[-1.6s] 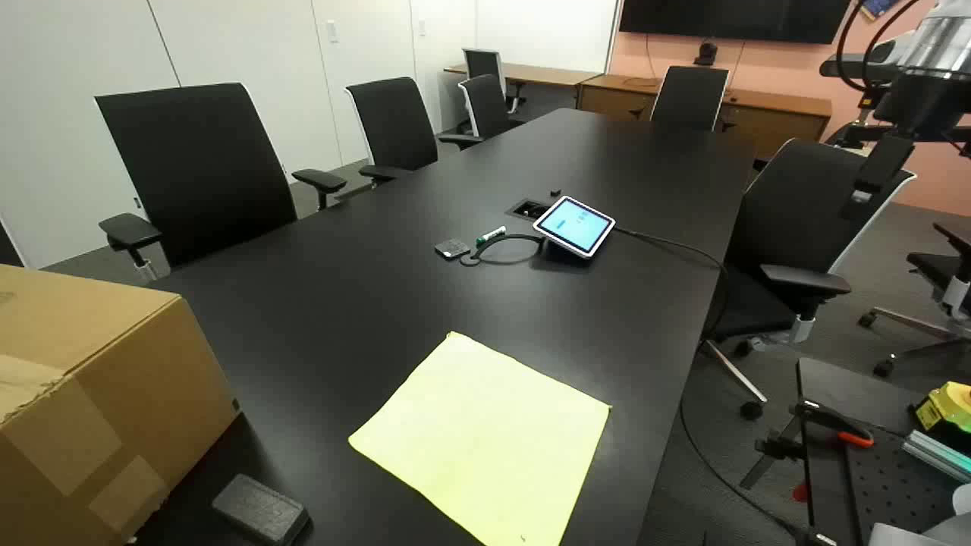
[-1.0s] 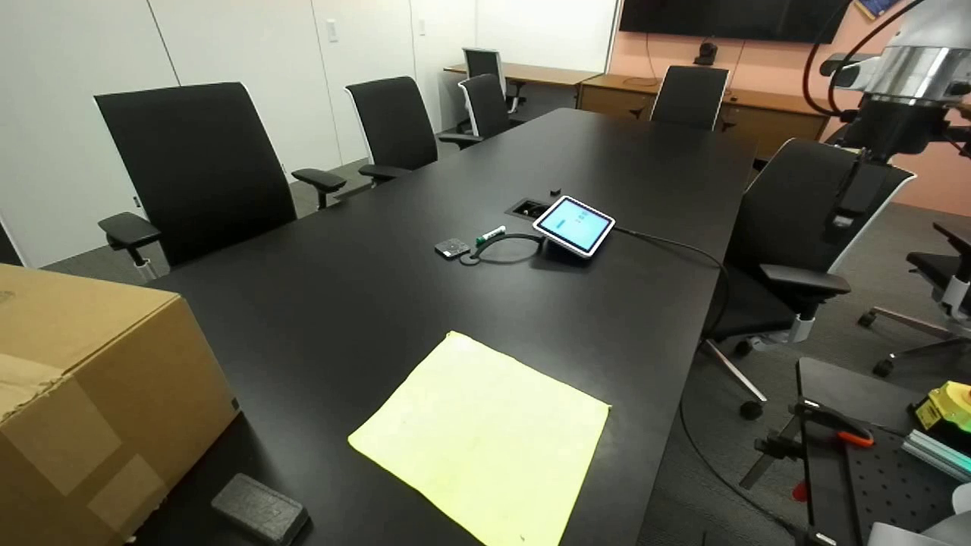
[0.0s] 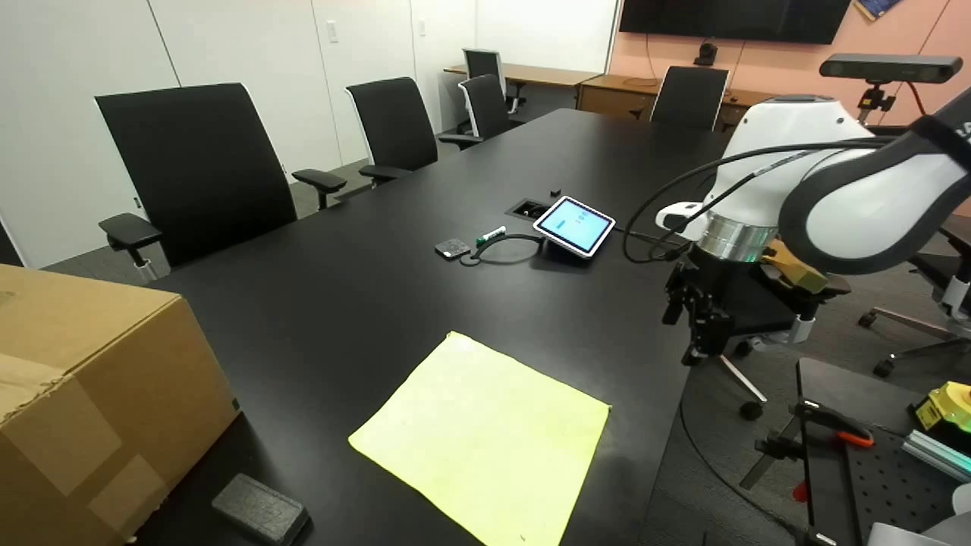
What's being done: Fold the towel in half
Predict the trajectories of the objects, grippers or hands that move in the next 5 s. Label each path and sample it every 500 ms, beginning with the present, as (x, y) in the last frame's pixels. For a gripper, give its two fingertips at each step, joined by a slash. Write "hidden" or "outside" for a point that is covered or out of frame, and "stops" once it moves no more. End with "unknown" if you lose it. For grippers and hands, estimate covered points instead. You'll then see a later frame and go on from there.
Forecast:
yellow towel: (487, 438) (487, 438) (487, 438) (487, 438) (493, 438) (499, 437) (510, 435) (528, 429) (547, 423) (549, 420) (540, 411)
gripper: (668, 323)/(688, 361) (619, 362)/(615, 397) (602, 378)/(577, 402) (607, 388)/(573, 405) (607, 400)/(571, 417) (607, 399)/(573, 415) (603, 405)/(589, 412) (622, 406)/(613, 410) (637, 395)/(634, 396) (624, 385)/(621, 386) (592, 348)/(589, 349)

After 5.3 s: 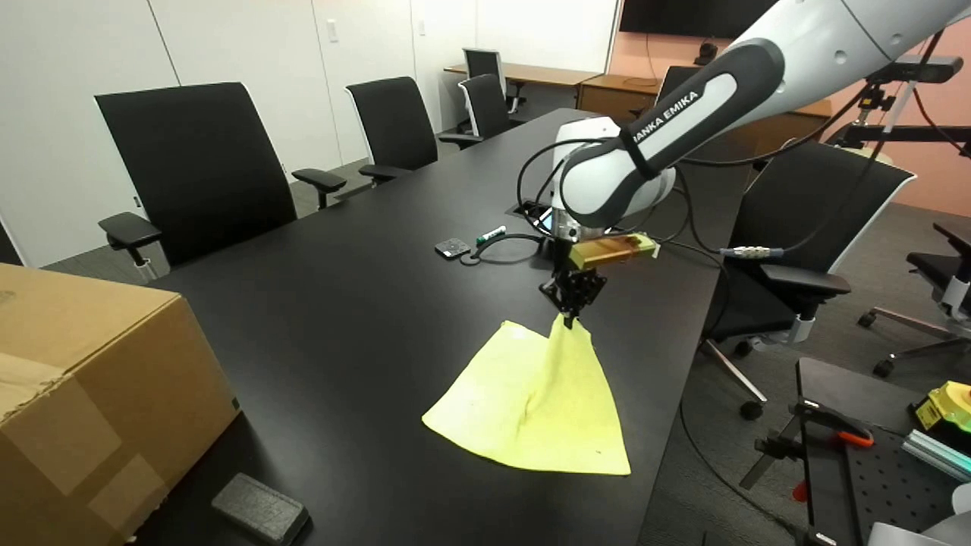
yellow towel: (534, 405) (519, 394) (505, 384) stops
gripper: (573, 325)/(571, 326) (533, 315)/(530, 315) (505, 319)/(500, 319) (513, 309)/(489, 308) (538, 317)/(504, 323) (576, 364)/(553, 383) (596, 395)/(592, 429) (585, 383)/(598, 421) (565, 371)/(591, 405) (567, 378)/(601, 407) (564, 381)/(600, 409)

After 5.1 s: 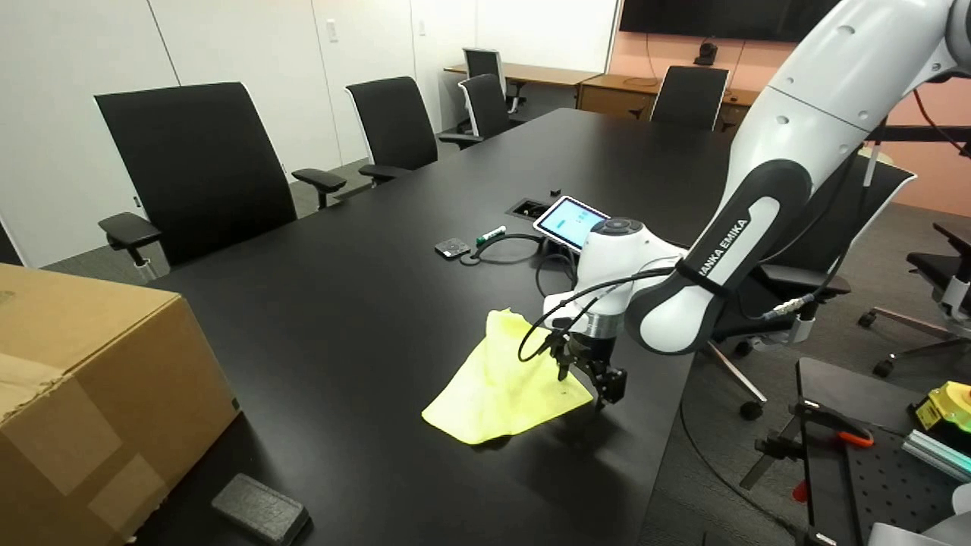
yellow towel: (505, 382) (505, 382) (506, 382) (510, 382) (517, 384) (523, 385) (526, 387) (517, 386) (516, 381) (498, 374) (491, 373)
gripper: (563, 380)/(598, 407) (561, 379)/(596, 406) (561, 379)/(595, 406) (568, 384)/(586, 400) (580, 386)/(583, 389) (601, 378)/(604, 381) (579, 363)/(582, 366) (528, 355)/(530, 358) (482, 366)/(483, 370) (443, 331)/(442, 335) (454, 321)/(448, 336)

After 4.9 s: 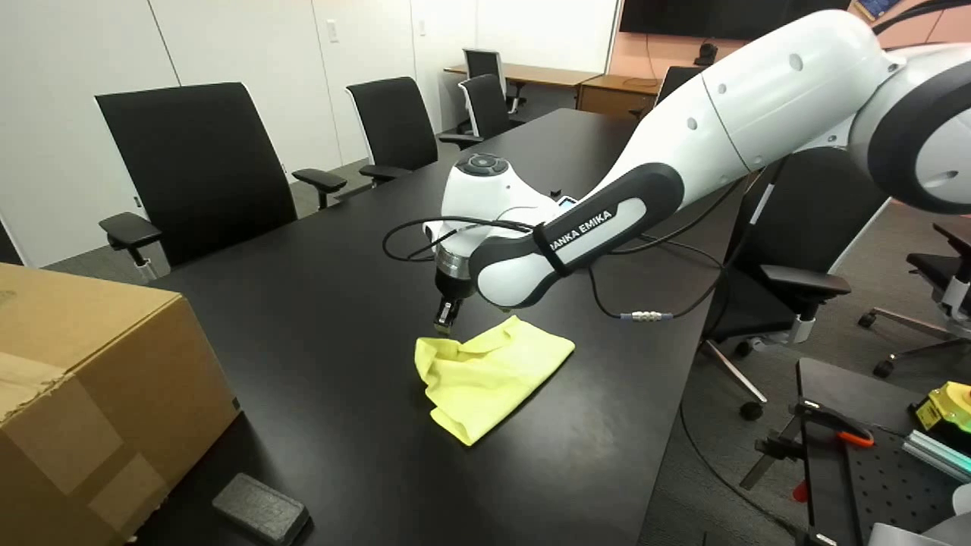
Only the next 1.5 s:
gripper: (448, 322)/(444, 331) (487, 310)/(474, 335) (566, 291)/(547, 311) (629, 270)/(609, 285)

